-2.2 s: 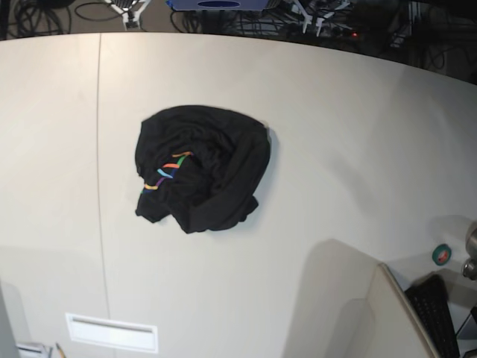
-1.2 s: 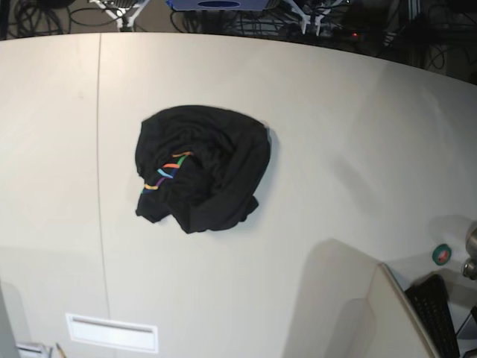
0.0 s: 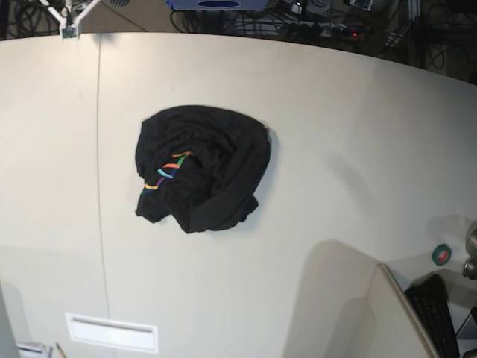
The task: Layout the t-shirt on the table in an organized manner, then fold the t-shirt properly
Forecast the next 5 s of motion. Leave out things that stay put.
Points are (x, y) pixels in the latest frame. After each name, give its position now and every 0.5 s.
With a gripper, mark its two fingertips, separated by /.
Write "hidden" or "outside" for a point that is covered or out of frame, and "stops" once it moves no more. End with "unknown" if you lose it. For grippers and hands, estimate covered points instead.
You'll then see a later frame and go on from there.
black t-shirt: (201, 166) (201, 166) (201, 166) (201, 166) (195, 173) (186, 182) (184, 181) (182, 182) (179, 184) (173, 188) (171, 191)
robot's left gripper: (346, 3)/(346, 3) (359, 79)/(359, 78) (364, 109)/(350, 107) (374, 125)/(345, 123) (395, 120)/(366, 121) (390, 114)/(362, 116) (389, 115)/(361, 117) (389, 114)/(361, 115) (391, 112)/(363, 114) (385, 111)/(357, 112) (415, 113)/(388, 118)
robot's right gripper: (83, 14)/(83, 14) (199, 106)/(181, 112) (259, 143)/(231, 152) (236, 162)/(235, 162) (146, 237)/(145, 237) (88, 263)/(72, 258) (198, 180)/(166, 194) (201, 182)/(199, 182) (132, 279)/(130, 279) (102, 305)/(78, 305) (243, 170)/(216, 188)

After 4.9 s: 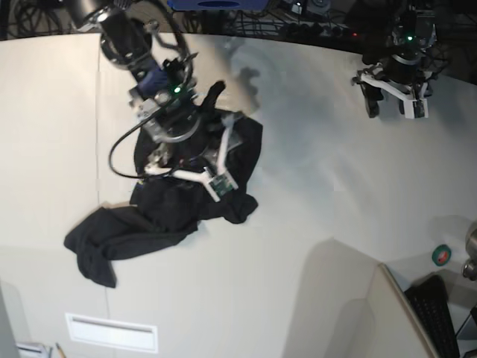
black t-shirt: (172, 189) (168, 197) (165, 204) (139, 200) (107, 194) (130, 191) (168, 189) (205, 188) (212, 187) stops
robot's left gripper: (400, 112)/(373, 115) (426, 108)/(400, 115) (425, 107)/(399, 113) (424, 109)/(398, 114) (421, 114)/(394, 120) (347, 132)/(347, 132) (387, 126)/(386, 126) (409, 128)/(409, 128) (407, 129)/(407, 129) (407, 127)/(407, 127) (406, 121)/(405, 121)
robot's right gripper: (222, 177)/(193, 193) (252, 139)/(231, 157) (235, 178)/(234, 179) (24, 236)/(23, 236) (32, 199)/(18, 196) (130, 228)/(129, 228) (132, 231)/(131, 231) (241, 215)/(241, 216) (219, 165)/(182, 190) (208, 173)/(185, 189) (169, 193)/(167, 193)

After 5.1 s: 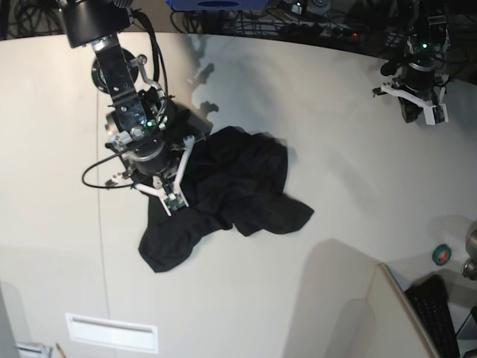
black t-shirt: (212, 187) (187, 191) (162, 194) (161, 195) (162, 195) (162, 195) (162, 195) (163, 196) (164, 198) (164, 197) (151, 210)
robot's left gripper: (406, 121)/(406, 121) (405, 129)/(405, 129) (369, 147)/(330, 147) (307, 187)/(266, 185) (314, 190)/(314, 190) (350, 237)/(350, 237) (428, 151)/(421, 154) (394, 130)/(365, 133) (267, 152)/(236, 144) (192, 165)/(163, 148) (194, 233)/(192, 232)
robot's right gripper: (169, 191)/(167, 192) (110, 222)/(108, 222) (97, 213)/(71, 216) (108, 167)/(84, 170) (99, 162)/(76, 161) (103, 143)/(81, 139) (97, 154)/(74, 155) (122, 174)/(101, 185) (132, 179)/(120, 185) (123, 173)/(123, 173) (123, 163)/(123, 163)

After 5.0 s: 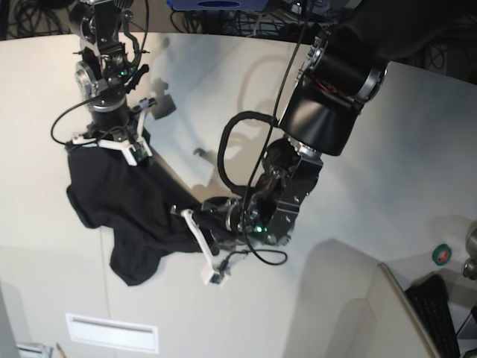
black t-shirt: (151, 210) (162, 214) (171, 217) (170, 217) (170, 218) (170, 218) (175, 217) (182, 216) (180, 226) (185, 234) (211, 215)
robot's left gripper: (194, 233)/(192, 232) (207, 300)/(204, 299) (207, 317)/(205, 317) (244, 308)/(196, 305) (273, 239)/(229, 235) (257, 234)/(214, 224) (233, 232)/(215, 227) (263, 238)/(262, 238) (303, 302)/(302, 303) (306, 314)/(305, 315) (346, 185)/(345, 186)
robot's right gripper: (123, 163)/(123, 163) (155, 145)/(155, 146) (157, 153)/(156, 154) (153, 146)/(153, 146) (153, 149)/(153, 149) (153, 153)/(152, 154) (153, 153)/(153, 153) (130, 170)/(130, 170) (115, 226)/(115, 226) (84, 265)/(83, 266) (150, 172)/(150, 173)

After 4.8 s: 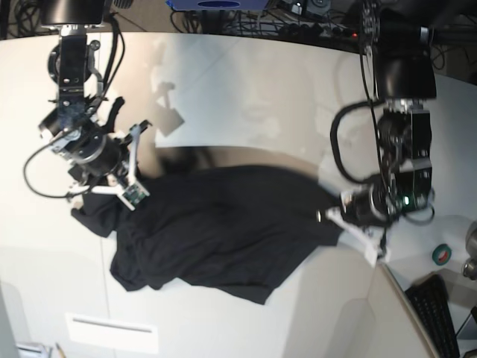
black t-shirt: (205, 222) (220, 204) (226, 196) (230, 194) (237, 188) (254, 181) stops
robot's left gripper: (338, 223)/(337, 223) (381, 182)/(380, 183) (389, 178)/(388, 179) (394, 173)/(393, 173) (392, 152)/(391, 153) (411, 134)/(410, 135) (411, 135)/(411, 135) (411, 135)/(410, 135) (417, 129)/(404, 136) (447, 132)/(413, 152) (412, 172)/(390, 182)
robot's right gripper: (131, 189)/(130, 189) (168, 154)/(167, 154) (96, 182)/(73, 190) (111, 157)/(91, 162) (122, 186)/(101, 192) (161, 173)/(144, 190) (199, 173)/(186, 193) (187, 176)/(186, 176) (178, 183)/(178, 184) (178, 176)/(178, 177) (178, 176)/(177, 177)

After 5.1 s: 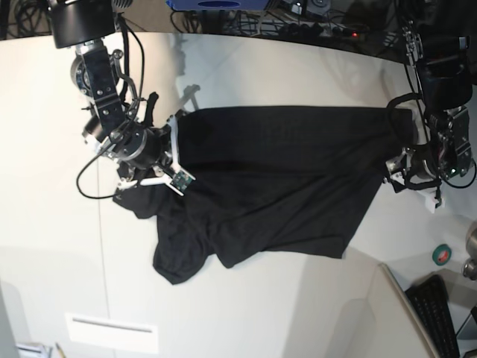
black t-shirt: (256, 181) (260, 190) (263, 199) (239, 278) (214, 261) (219, 199) (231, 185) (238, 183) (240, 182) (238, 182) (231, 181)
robot's left gripper: (408, 171)/(386, 181) (394, 173)/(393, 173) (394, 236)/(393, 236) outside (380, 249)/(378, 249) (369, 132)/(367, 132) (404, 123)/(403, 123) (402, 117)/(401, 117) stops
robot's right gripper: (177, 176)/(177, 177) (177, 176)/(177, 177) (155, 226)/(154, 227) outside (125, 209)/(124, 209) (166, 124)/(155, 133) (118, 196)/(102, 200) (133, 234)/(117, 235) (136, 225)/(120, 226) (112, 219)/(111, 219) (56, 168)/(56, 168)

